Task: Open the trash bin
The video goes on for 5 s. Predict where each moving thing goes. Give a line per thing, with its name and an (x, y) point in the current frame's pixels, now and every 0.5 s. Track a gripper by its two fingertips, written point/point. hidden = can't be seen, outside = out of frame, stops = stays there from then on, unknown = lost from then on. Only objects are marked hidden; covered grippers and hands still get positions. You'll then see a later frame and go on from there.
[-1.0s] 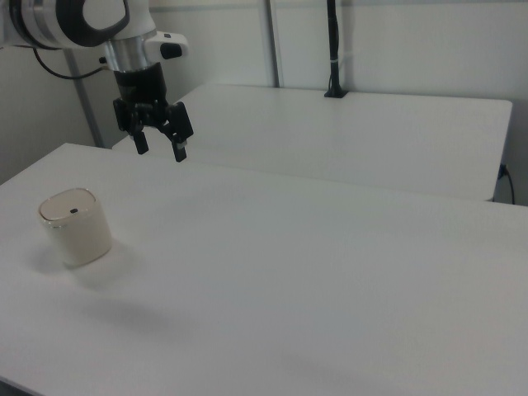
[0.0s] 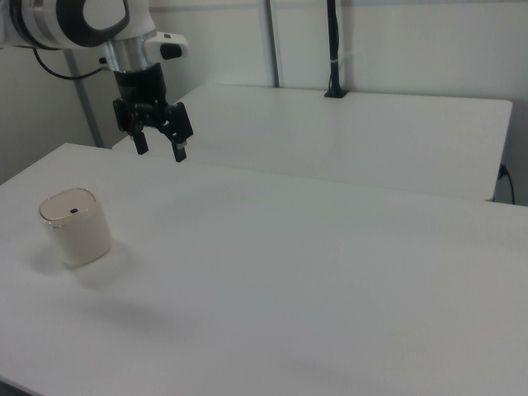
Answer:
cream trash bin lid: (68, 204) (68, 204) (68, 204) (68, 204) (68, 204) (68, 204) (68, 204) (68, 204) (68, 204) (63, 197) (57, 185)
gripper: (179, 160)/(145, 153) (174, 163)/(152, 159) (167, 166)/(162, 165) (167, 166)/(162, 165) (127, 164)/(121, 164) (78, 171)/(77, 171) (62, 180)/(61, 180) (61, 195)/(61, 195) (71, 208)/(71, 208) (70, 200)/(70, 200) (76, 168)/(76, 168)

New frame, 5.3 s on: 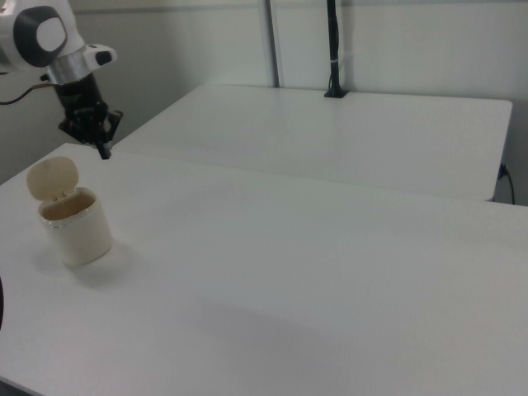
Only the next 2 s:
gripper: (107, 157)/(107, 157) (160, 158)/(160, 158) (179, 164)/(173, 162) (189, 162)/(163, 157) (192, 156)/(157, 151)

